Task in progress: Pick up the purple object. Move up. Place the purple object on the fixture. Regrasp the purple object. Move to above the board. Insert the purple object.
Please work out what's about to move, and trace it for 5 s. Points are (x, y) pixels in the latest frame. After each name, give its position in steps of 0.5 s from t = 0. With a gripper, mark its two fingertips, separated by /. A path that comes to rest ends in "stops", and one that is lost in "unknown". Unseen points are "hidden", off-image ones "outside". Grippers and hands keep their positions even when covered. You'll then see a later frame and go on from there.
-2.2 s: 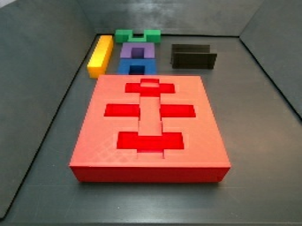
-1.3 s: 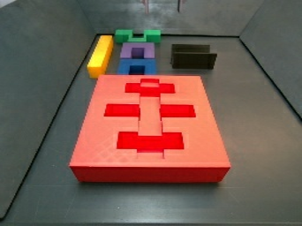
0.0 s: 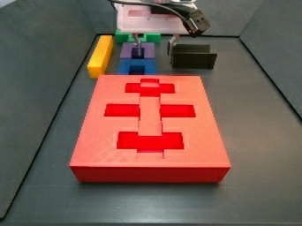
purple U-shaped block: (137, 53) (142, 53) (145, 53) (144, 52) (143, 52) (147, 41) (151, 30) (165, 18) (178, 6) (187, 10) (194, 17)
gripper: (168, 54)/(140, 54) (171, 61)/(144, 61) (163, 61)/(151, 61) (162, 60)/(150, 60) (161, 60)/(149, 60) (163, 47)/(150, 47) (170, 37)/(156, 37) (187, 20)/(172, 20) (200, 7)/(185, 7) outside/(196, 2) (217, 9)/(201, 11)

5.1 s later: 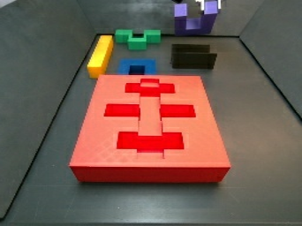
purple U-shaped block: (195, 18) (197, 27) (197, 40) (197, 48) stops
gripper: (218, 9)/(202, 11) (219, 22)/(204, 24) (217, 39)/(203, 40) (228, 42)/(197, 45) (237, 23)/(204, 27) (248, 1)/(212, 3) (252, 0)/outside (262, 2)/(223, 0) (273, 9)/(231, 8) (260, 18)/(222, 19) (241, 29)/(207, 33)

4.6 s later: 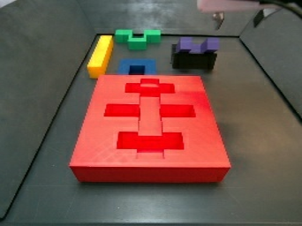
purple U-shaped block: (197, 49) (197, 49) (197, 49) (197, 49) (197, 49) (197, 49) (197, 48) (198, 47) (200, 45) (209, 23) hidden
gripper: (255, 23)/(218, 24) (238, 31)/(204, 34) (233, 34)/(201, 37) (229, 40)/(198, 44) (230, 41)/(199, 45) (228, 45)/(198, 48) (220, 45)/(206, 46) (220, 43)/(207, 44) (221, 43)/(208, 44) (230, 20)/(215, 21) outside

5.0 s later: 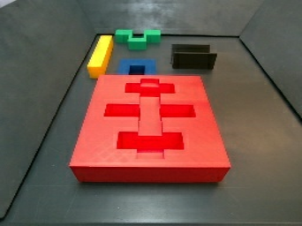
purple U-shaped block: hidden hidden hidden hidden hidden (148, 8) (165, 42) (177, 84) (167, 94) (157, 104) (148, 110)
gripper: outside outside outside outside outside outside (213, 32)/(180, 34) (223, 69)/(192, 73) (221, 91)/(191, 94) (197, 93)/(168, 96) (187, 102)/(158, 104)

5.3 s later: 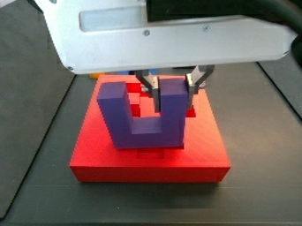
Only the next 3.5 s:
purple U-shaped block: (143, 114) (142, 115) (146, 114) (151, 113) (151, 115) (148, 121) (149, 130) (152, 136)
gripper: (185, 104)/(156, 106) (183, 105)/(155, 107) (185, 105)/(156, 106) (195, 102)/(166, 104) (190, 106)/(162, 108) (187, 111)/(159, 113) (187, 120)/(161, 121) (187, 132)/(162, 132)

